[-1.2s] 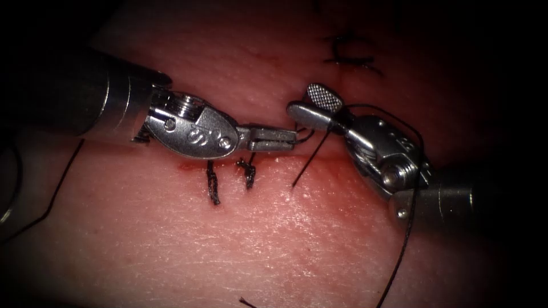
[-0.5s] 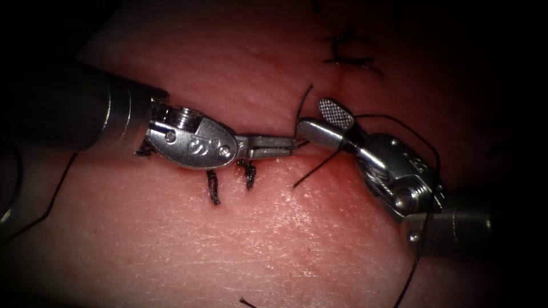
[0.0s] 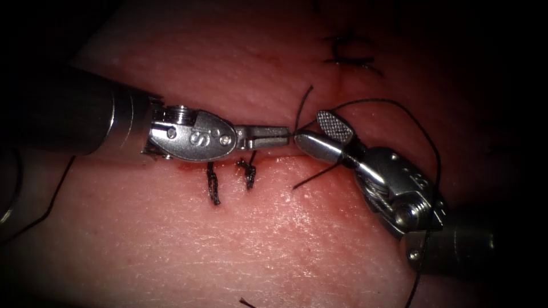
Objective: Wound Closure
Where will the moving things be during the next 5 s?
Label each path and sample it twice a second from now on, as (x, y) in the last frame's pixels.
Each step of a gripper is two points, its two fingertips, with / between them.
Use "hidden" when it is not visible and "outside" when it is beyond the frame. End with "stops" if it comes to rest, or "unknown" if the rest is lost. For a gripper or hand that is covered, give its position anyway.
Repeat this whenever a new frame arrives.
black suture thread: (360, 158) (360, 157) (361, 156) (365, 158) (367, 157) (366, 155) (355, 150) (354, 149) (352, 151) stops
left gripper: (289, 132)/(289, 141) (286, 130)/(285, 140) (285, 133)/(284, 144) (289, 143)/(288, 154) (295, 148)/(295, 159) (299, 145)/(298, 156) (294, 142)/(293, 152) (293, 141)/(292, 151) (285, 145)/(283, 155) (276, 136)/(274, 147) (281, 108)/(280, 119)
right gripper: (295, 138)/(319, 113) (298, 137)/(321, 114) (300, 135)/(322, 113) (302, 133)/(324, 111) (304, 123)/(326, 104) (301, 107)/(325, 92) (288, 102)/(310, 88) (284, 100)/(307, 88) (295, 94)/(306, 87) (301, 92)/(305, 89) (299, 119)/(303, 116)

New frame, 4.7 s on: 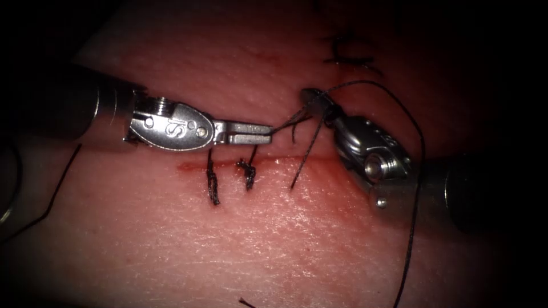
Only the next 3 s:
black suture thread: (348, 151) (349, 150) (346, 146) (339, 144) (332, 145) (325, 146) (324, 146)
left gripper: (271, 129)/(271, 140) (287, 94)/(286, 104) (304, 46)/(303, 56) (314, 12)/(313, 21) outside outside outside
right gripper: (301, 93)/(305, 90) (298, 137)/(302, 133) (290, 166)/(295, 162) (280, 191)/(285, 187) (271, 223)/(277, 218) (264, 248)/(269, 243) (263, 250)/(268, 244)

